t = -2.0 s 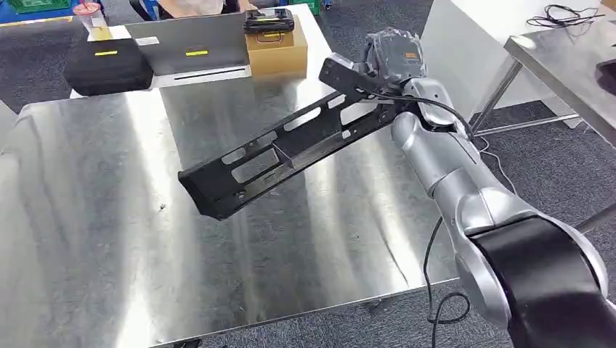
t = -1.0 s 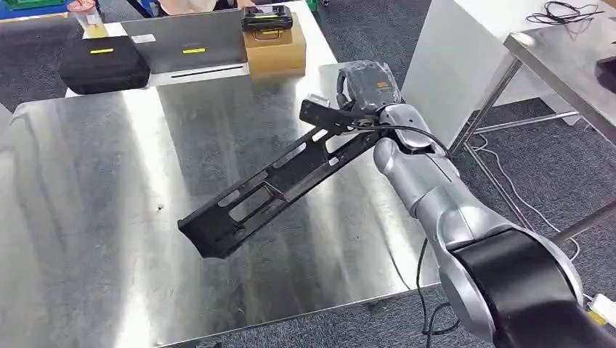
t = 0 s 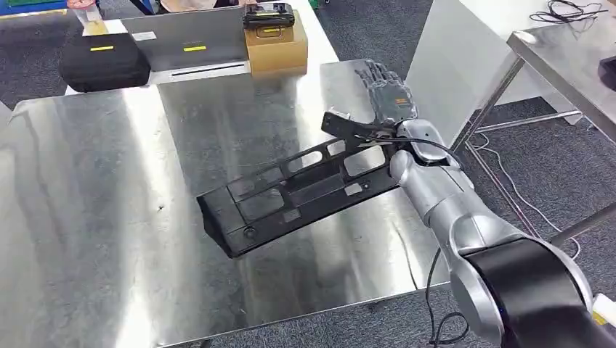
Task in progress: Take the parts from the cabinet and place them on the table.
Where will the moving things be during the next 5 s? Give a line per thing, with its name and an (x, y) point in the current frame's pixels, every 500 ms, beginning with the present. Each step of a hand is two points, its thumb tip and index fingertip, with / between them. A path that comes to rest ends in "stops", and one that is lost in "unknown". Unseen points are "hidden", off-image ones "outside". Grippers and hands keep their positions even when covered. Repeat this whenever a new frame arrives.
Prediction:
black plastic license plate bracket: (309, 190) (325, 191) (340, 192) (344, 192) (344, 192) (345, 193) (346, 196) (346, 199) (344, 199) (345, 200) (334, 194)
right robot hand: (359, 140)/(356, 71) (385, 144)/(399, 104) (412, 148)/(442, 138) (421, 148)/(455, 146) (469, 111)/(507, 98) outside outside outside outside outside outside
human hand on the left: outside outside outside (185, 7)/(187, 13) (177, 5)/(181, 13) (128, 5)/(130, 14) (89, 9)/(91, 18) (55, 14)/(58, 23) (19, 40)/(23, 51) outside outside
human hand on the right: outside outside outside (237, 4)/(242, 9) (231, 5)/(238, 9) (210, 6)/(219, 11) (152, 6)/(160, 12) (85, 7)/(92, 12) (12, 29)/(20, 36) (0, 74)/(3, 82) (101, 127)/(122, 129)

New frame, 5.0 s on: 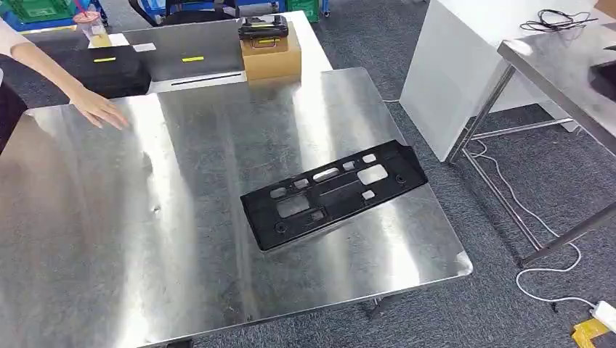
black plastic license plate bracket: (334, 194) (326, 178) (282, 168) hidden hidden hidden hidden hidden hidden hidden hidden
human hand on the left: outside (15, 158)/(29, 163) (15, 142)/(32, 146) outside outside outside outside outside outside outside outside
human hand on the right: (101, 127)/(122, 129) (195, 182)/(220, 172) (188, 181)/(199, 174) outside outside outside outside outside outside outside outside

